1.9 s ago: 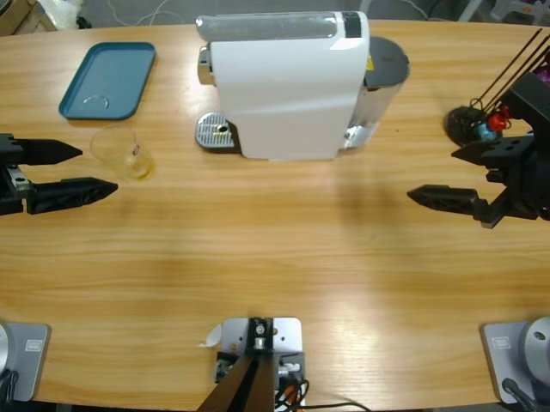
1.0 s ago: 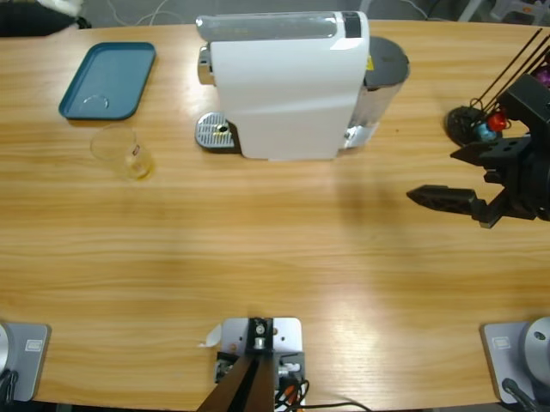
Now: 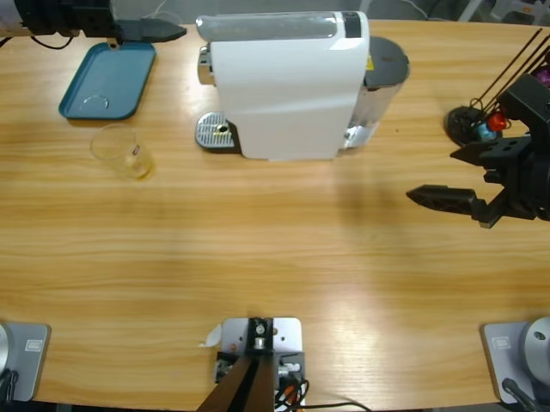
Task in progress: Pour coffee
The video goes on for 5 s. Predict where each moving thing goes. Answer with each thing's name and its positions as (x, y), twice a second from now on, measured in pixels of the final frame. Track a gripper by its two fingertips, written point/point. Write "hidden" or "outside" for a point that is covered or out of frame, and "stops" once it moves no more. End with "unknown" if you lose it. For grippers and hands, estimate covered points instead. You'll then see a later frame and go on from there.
silver coffee machine lid: (266, 27) (266, 27) (267, 26) (303, 14) (327, 7) stops
left gripper: (187, 31)/(179, 26) (203, 28)/(192, 7) (211, 23)/(205, 7) outside outside outside (33, 136)/(28, 133) (56, 150)/(26, 130) (71, 158)/(27, 128) (73, 159)/(32, 130) (75, 160)/(34, 131)
right gripper: (406, 194)/(449, 155) (406, 194)/(449, 155) (409, 191)/(446, 158) (411, 190)/(444, 160) (411, 189)/(449, 157) (411, 188)/(456, 152) (455, 153)/(515, 124) outside outside outside outside

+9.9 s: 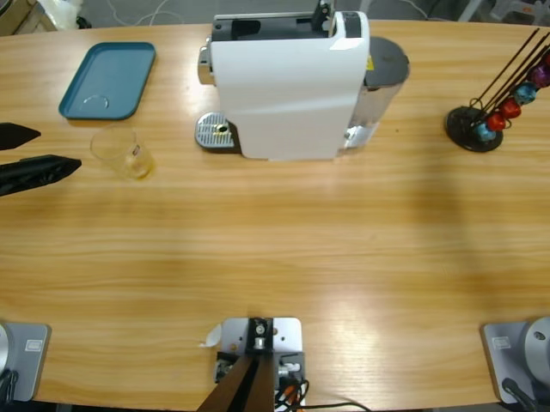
red coffee capsule: (548, 58) hidden hidden (466, 30) (287, 32) (223, 41) (211, 10) (221, 13) (226, 25) (224, 23) (229, 14)
right gripper: outside outside outside (464, 50)/(486, 17) (289, 48)/(298, 13) (229, 52)/(230, 26) (219, 21)/(217, 3) (229, 26)/(228, 7) (235, 36)/(233, 16) (234, 35)/(231, 15) (238, 28)/(236, 9)

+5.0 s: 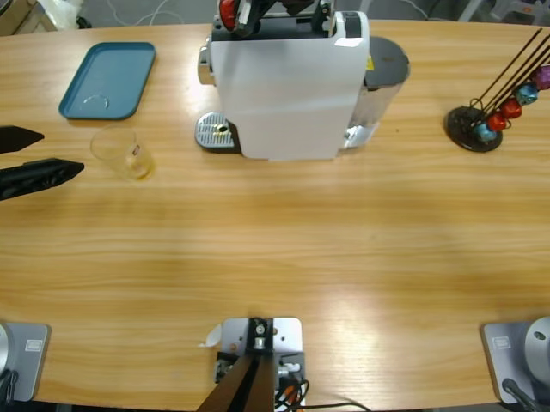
silver coffee machine lid: (327, 7) (327, 7) (327, 7) (327, 7) (327, 7) (327, 7) (327, 7) (327, 7) (325, 7) (319, 7) (315, 7)
right gripper: (238, 28)/(236, 9) (238, 34)/(236, 16) (238, 40)/(236, 23) (238, 43)/(236, 27) outside outside outside outside outside outside outside

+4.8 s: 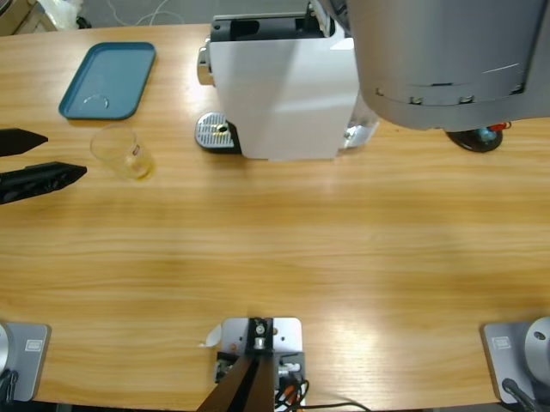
silver coffee machine lid: (315, 7) hidden hidden hidden hidden hidden (266, 27) stops
left gripper: (88, 169)/(49, 139) (88, 170)/(50, 139) (88, 171)/(51, 140) (88, 171)/(51, 140) (88, 171)/(51, 140) (88, 171)/(51, 140) (89, 172)/(52, 141) (90, 173)/(52, 142) (91, 164)/(47, 135) (111, 154)/(62, 131) (133, 149)/(85, 132)
right gripper: outside outside outside outside (223, 17)/(222, 4) (220, 25)/(219, 12) (217, 32)/(217, 19) outside (430, 159)/(493, 75) (441, 201)/(492, 127) (448, 232)/(489, 164)

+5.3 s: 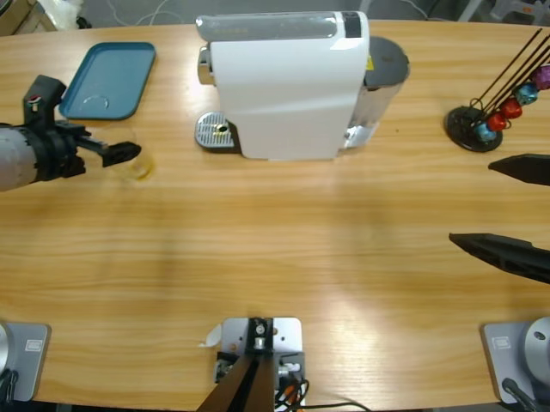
clear glass cup: (122, 152) (121, 151) (144, 154) (168, 129) (185, 115) (197, 108) (204, 106) stops
left gripper: (142, 148)/(96, 134) (143, 148)/(105, 135) (166, 151)/(129, 139) (190, 131)/(156, 111) (208, 119)/(175, 95) (221, 112)/(189, 88) (228, 114)/(196, 86) (211, 124)/(174, 91) (133, 160)/(95, 118) (79, 191)/(41, 145) (80, 189)/(41, 149)
right gripper: (449, 236)/(487, 167) (456, 234)/(496, 164) (473, 237)/(509, 164) (487, 238)/(522, 163) (495, 236)/(529, 161) (497, 232)/(532, 159) (499, 229)/(534, 157) (499, 227)/(535, 156) (493, 188)/(536, 129) (484, 123)/(528, 83) (446, 46)/(476, 30)

